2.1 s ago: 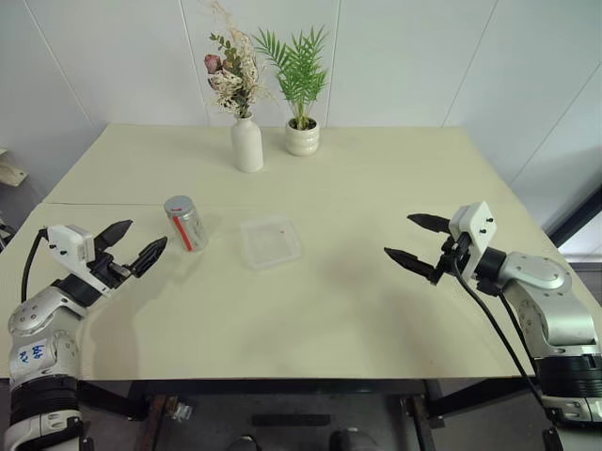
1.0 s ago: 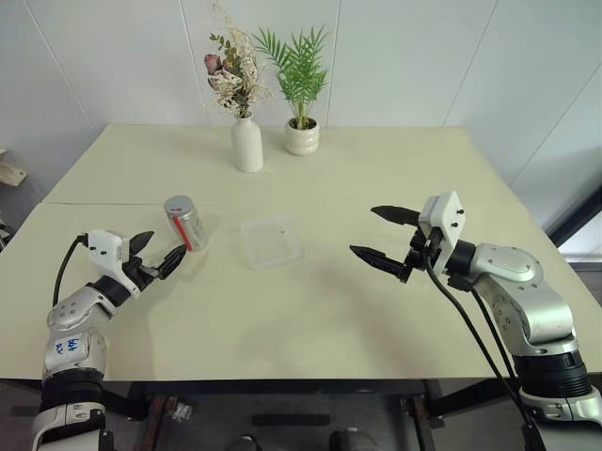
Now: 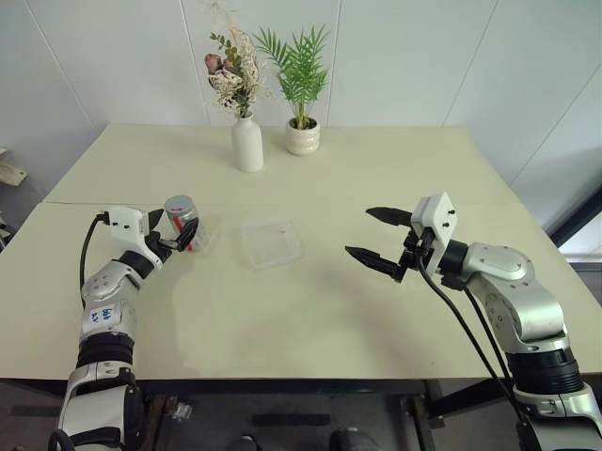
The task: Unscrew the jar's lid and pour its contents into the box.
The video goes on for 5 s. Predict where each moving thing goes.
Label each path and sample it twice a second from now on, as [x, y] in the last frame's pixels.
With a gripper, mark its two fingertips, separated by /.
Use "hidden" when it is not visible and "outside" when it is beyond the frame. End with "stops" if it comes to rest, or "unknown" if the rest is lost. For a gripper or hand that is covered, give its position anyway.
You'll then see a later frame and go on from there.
clear plastic jar: [186, 224] [186, 224] [187, 224] [193, 224] [219, 222] [245, 219] [267, 219] [280, 218] [283, 221] [282, 225] [282, 228]
silver jar lid with red mark: [179, 205] [179, 205] [179, 205] [186, 204] [213, 201] [240, 197] [263, 196] [277, 195] [280, 196] [279, 200] [279, 204]
left gripper: [164, 209]/[198, 217] [167, 208]/[202, 216] [168, 207]/[203, 213] [179, 208]/[206, 215] [212, 204]/[232, 216] [245, 200]/[257, 218] [270, 199]/[279, 221] [283, 198]/[290, 223] [285, 201]/[293, 226] [285, 204]/[292, 229] [285, 208]/[292, 232]
right gripper: [365, 210]/[344, 247] [366, 210]/[345, 246] [366, 210]/[345, 246] [364, 207]/[342, 242] [351, 187]/[324, 220] [338, 168]/[306, 198] [315, 162]/[281, 192] [288, 170]/[254, 200] [278, 175]/[247, 203] [275, 179]/[248, 203] [273, 183]/[249, 204]

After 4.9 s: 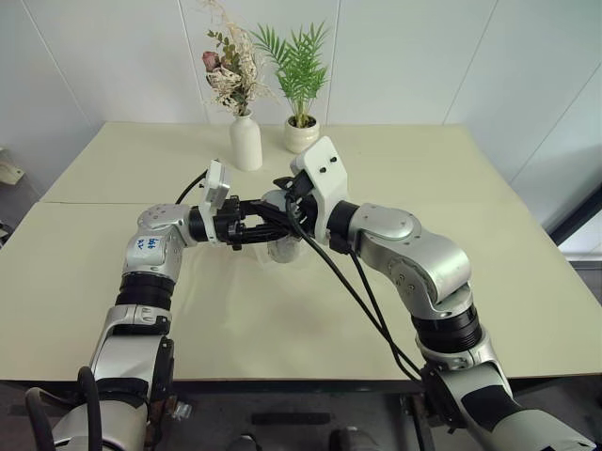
clear plastic jar: [281, 227] [283, 232] [285, 229] [287, 226] [289, 226] [293, 227] [293, 229] [294, 233] [298, 235] [301, 233] [304, 236]
silver jar lid with red mark: [278, 203] [282, 209] [289, 206] [292, 204] [294, 203] [297, 204] [297, 206] [298, 210] [299, 213] [303, 211] [305, 215]
left gripper: [284, 207]/[292, 231] [288, 211]/[294, 237] [293, 208]/[299, 235] [295, 205]/[301, 233] [297, 203]/[304, 233] [301, 205]/[307, 235] [301, 207]/[307, 237] [304, 212]/[309, 241] [307, 215]/[309, 244] [310, 215]/[313, 242] [313, 218]/[316, 246]
right gripper: [273, 181]/[248, 203] [273, 188]/[252, 210] [277, 185]/[262, 212] [277, 183]/[265, 213] [278, 182]/[267, 213] [280, 183]/[272, 216] [279, 186]/[272, 219] [279, 191]/[274, 223] [280, 194]/[275, 225] [284, 192]/[278, 225] [286, 195]/[282, 228]

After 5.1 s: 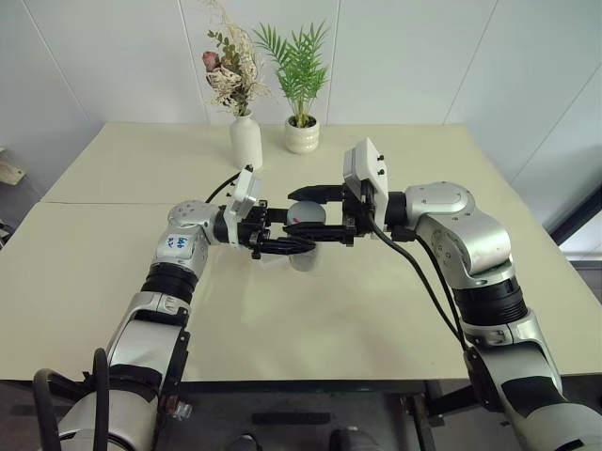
right gripper: [287, 195]/[282, 228] [284, 195]/[281, 237] [280, 195]/[280, 248] [272, 193]/[271, 247] [269, 178]/[264, 231] [272, 173]/[264, 224] [273, 181]/[262, 229] [275, 188]/[261, 234] [274, 189]/[264, 231] [270, 187]/[262, 227] [274, 186]/[266, 226]

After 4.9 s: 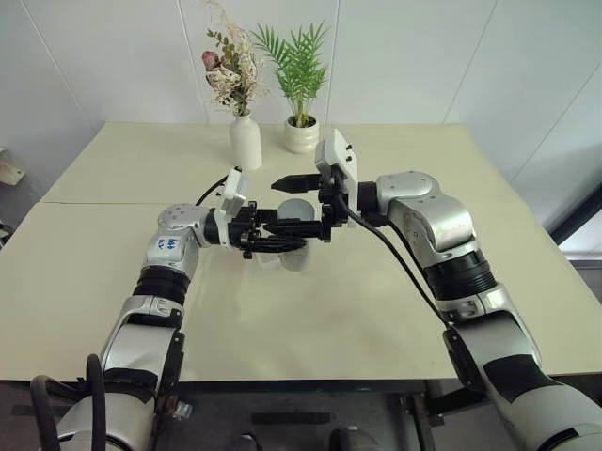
silver jar lid with red mark: [296, 212] [290, 210] stops
right gripper: [271, 186]/[262, 226] [286, 184]/[278, 225] [308, 186]/[299, 227] [287, 182]/[277, 223] [266, 178]/[255, 220] [272, 179]/[259, 220] [294, 180]/[281, 221] [308, 173]/[294, 215] [293, 162]/[278, 205] [267, 176]/[256, 219] [265, 186]/[255, 224]

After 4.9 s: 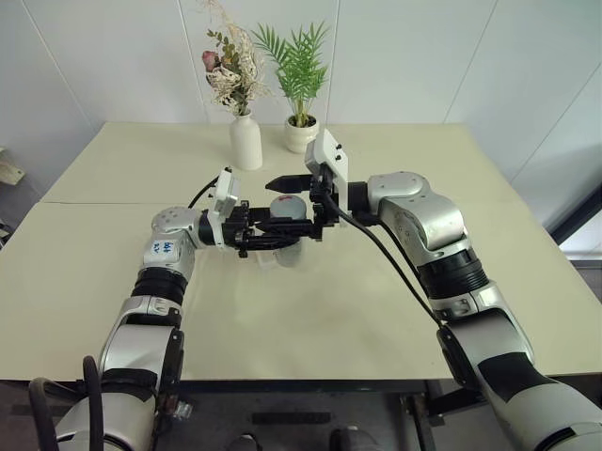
right gripper: [264, 186]/[255, 225] [266, 184]/[256, 224] [281, 186]/[272, 226] [293, 188]/[284, 227] [307, 193]/[297, 233] [307, 181]/[295, 224] [278, 162]/[264, 207] [271, 169]/[258, 213] [271, 180]/[259, 220] [273, 185]/[264, 223] [268, 190]/[263, 222]

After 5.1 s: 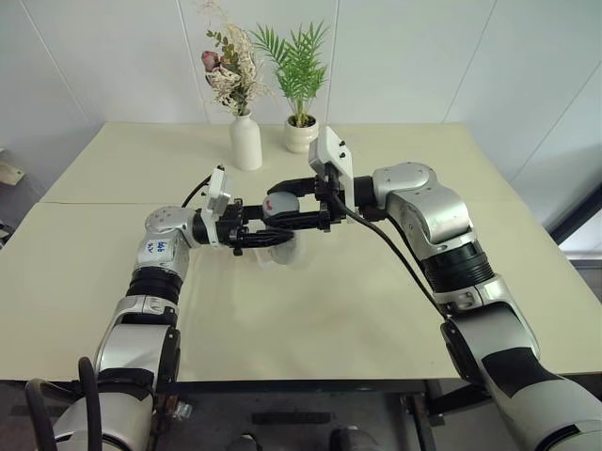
clear plastic jar: [281, 228] [280, 231] [281, 230] [279, 226] [277, 224] [277, 222] [280, 220] [283, 219] [284, 216] [285, 209] [285, 204]
silver jar lid with red mark: [281, 205] [279, 208] [280, 207] [279, 201] [278, 198] [280, 197] [282, 195] [283, 193] [284, 189] [285, 181] [284, 177]
left gripper: [288, 210]/[294, 235] [287, 213]/[293, 238] [288, 212]/[293, 236] [285, 208]/[292, 231] [284, 206]/[290, 229] [284, 204]/[290, 228] [287, 202]/[293, 226] [289, 201]/[296, 224] [289, 197]/[297, 221] [291, 191]/[299, 214] [290, 187]/[299, 210]
right gripper: [266, 192]/[262, 221] [264, 195]/[262, 225] [265, 194]/[263, 224] [263, 189]/[261, 219] [262, 186]/[261, 216] [264, 183]/[262, 213] [267, 181]/[264, 210] [268, 179]/[264, 207] [269, 175]/[264, 203] [270, 167]/[266, 195] [270, 162]/[265, 189]

